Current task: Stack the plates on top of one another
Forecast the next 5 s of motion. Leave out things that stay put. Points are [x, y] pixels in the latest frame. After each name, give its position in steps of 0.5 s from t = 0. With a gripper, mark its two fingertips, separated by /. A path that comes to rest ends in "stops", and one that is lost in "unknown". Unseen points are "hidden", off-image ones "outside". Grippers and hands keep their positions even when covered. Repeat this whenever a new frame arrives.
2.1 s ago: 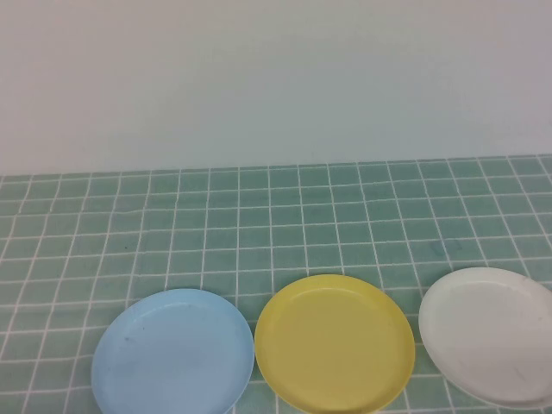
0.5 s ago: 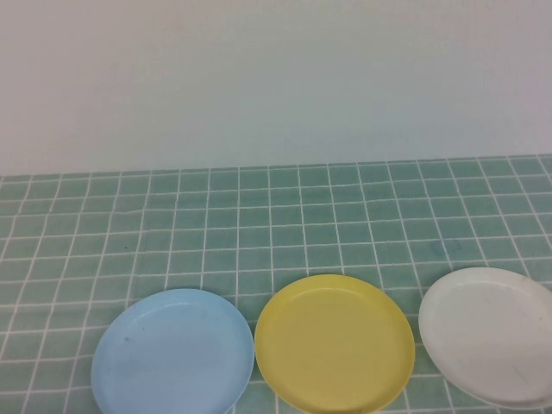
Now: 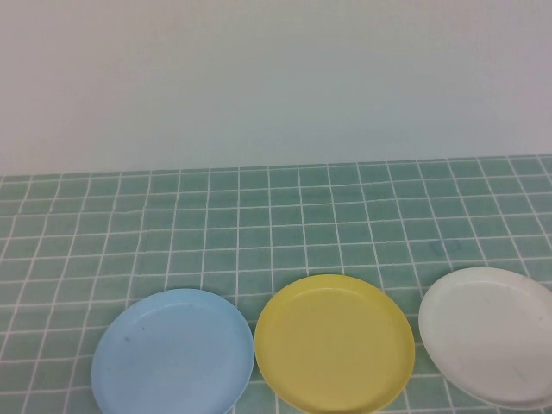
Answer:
light blue plate: [172, 356] [172, 356] [172, 356] [172, 356] [172, 356] [172, 356] [172, 356] [176, 356] [218, 318] [269, 271] [309, 287]
robot's left gripper: outside outside outside outside [43, 347]/[49, 345] [63, 368]/[89, 352] [80, 362]/[98, 350] [103, 354]/[120, 344] [110, 337]/[110, 337] [163, 257]/[164, 257] [250, 288]/[250, 288]

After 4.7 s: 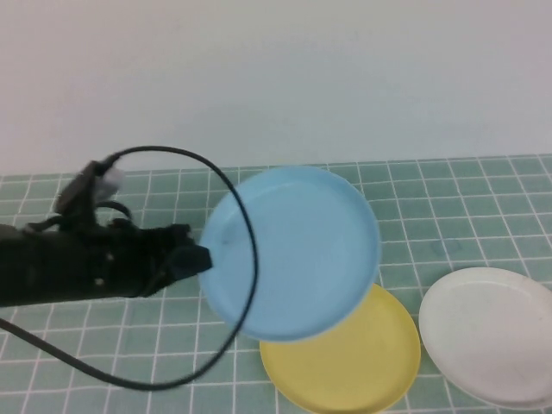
light blue plate: [290, 253] [321, 310] [336, 335] [339, 339] stops
robot's left gripper: [203, 262]/[204, 262] [258, 317]/[258, 317] [253, 326]/[269, 320] [265, 258]/[266, 257] [227, 172]/[227, 172] [229, 176]/[229, 176] [78, 152]/[78, 152] outside outside outside outside

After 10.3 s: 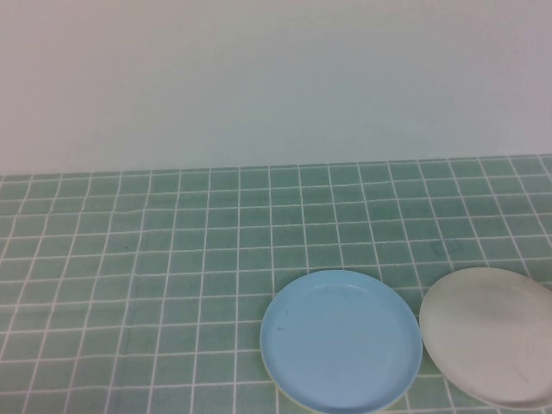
white plate: [495, 337] [494, 337] [494, 320] [496, 292] [407, 266] [343, 313] [342, 327] [329, 341] stops
robot's right gripper: outside outside outside outside [505, 230]/[506, 230] [419, 281]/[420, 281] [409, 294]/[414, 293] [397, 280]/[415, 272] [460, 162]/[461, 162] [494, 125]/[494, 125] outside

